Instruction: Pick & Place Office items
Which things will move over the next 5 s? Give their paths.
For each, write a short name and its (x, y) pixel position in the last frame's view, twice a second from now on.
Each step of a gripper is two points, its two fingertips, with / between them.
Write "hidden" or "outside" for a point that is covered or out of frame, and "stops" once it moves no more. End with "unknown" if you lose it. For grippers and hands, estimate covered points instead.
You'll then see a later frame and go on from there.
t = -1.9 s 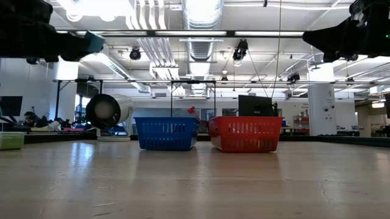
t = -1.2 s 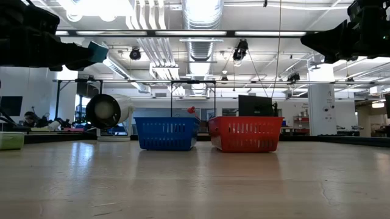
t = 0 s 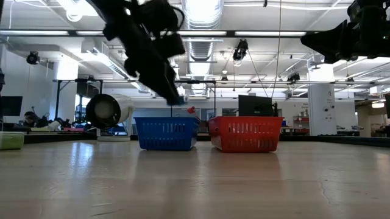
teal block: (175, 99) (169, 127) hidden hidden hidden hidden hidden hidden hidden hidden hidden
robot's left gripper: (182, 102)/(176, 102) (175, 129)/(167, 128) (176, 127)/(165, 127) (171, 51)/(162, 44) (131, 15)/(130, 15) (112, 39)/(111, 39) (107, 53)/(107, 53) (106, 64)/(105, 64) (106, 45)/(106, 44) (88, 74)/(88, 74) (53, 116)/(53, 115)

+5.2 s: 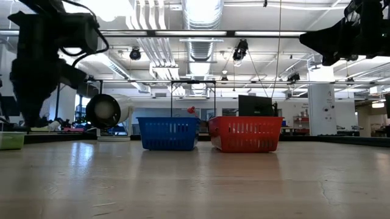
light green box: (10, 141) (10, 141) (10, 141) (33, 119) (89, 66) (105, 44) (98, 42) (109, 32) (120, 23) (156, 36) (232, 84)
robot's left gripper: (35, 128)/(35, 127) (15, 142)/(13, 141) (12, 148)/(9, 148) (24, 146)/(20, 145) (110, 89)/(103, 83) (115, 33)/(108, 27) (105, 50)/(100, 46) (103, 57)/(97, 54) (110, 41)/(107, 37) (166, 32)/(166, 30) (235, 87)/(235, 87)

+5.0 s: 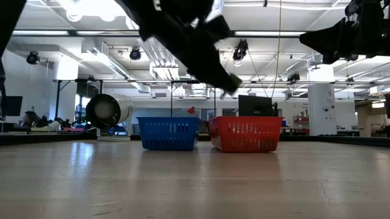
light green box: (232, 84) (240, 120) (241, 125) stops
robot's left gripper: (235, 87)/(235, 87) (246, 128)/(247, 129) (245, 112)/(247, 113) (207, 26)/(205, 14) (134, 8)/(133, 7) (113, 39)/(113, 39) (109, 59)/(109, 59) (107, 60)/(107, 60) (107, 57)/(107, 56) (107, 60)/(107, 60) (107, 62)/(107, 62)
robot's right gripper: (300, 38)/(299, 39) (300, 39)/(299, 40) (299, 39)/(299, 40) (298, 41)/(298, 42) (299, 40)/(298, 41) (299, 39)/(298, 41) (299, 39)/(298, 40) (297, 41)/(297, 42) (290, 36)/(289, 37) (348, 55)/(345, 56) outside

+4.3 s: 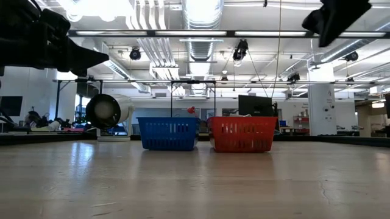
purple and white plug adapter: hidden hidden hidden hidden hidden hidden (349, 10) (346, 45) (333, 37) (302, 30) (263, 65)
robot's left gripper: (107, 57)/(107, 57) (107, 61)/(107, 61) (107, 62)/(107, 62) (107, 64)/(106, 64) (107, 64)/(106, 64) stops
robot's right gripper: (322, 44)/(320, 46) outside outside outside outside outside (356, 8)/(342, 17) (343, 39)/(332, 44) (334, 41)/(326, 46) (301, 23)/(298, 27) (253, 55)/(252, 57)

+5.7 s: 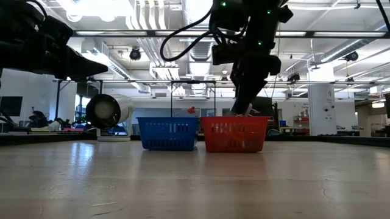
robot's left gripper: (106, 69)/(106, 68) (106, 69)/(106, 69) (107, 66)/(107, 65) (107, 53)/(107, 53) (107, 58)/(107, 58) stops
robot's right gripper: (240, 112)/(239, 112) (230, 98)/(228, 98) (235, 21)/(233, 28) (289, 5)/(288, 8) (302, 32)/(302, 32) (302, 40)/(302, 40) (302, 41)/(302, 41) (302, 44)/(302, 44) stops

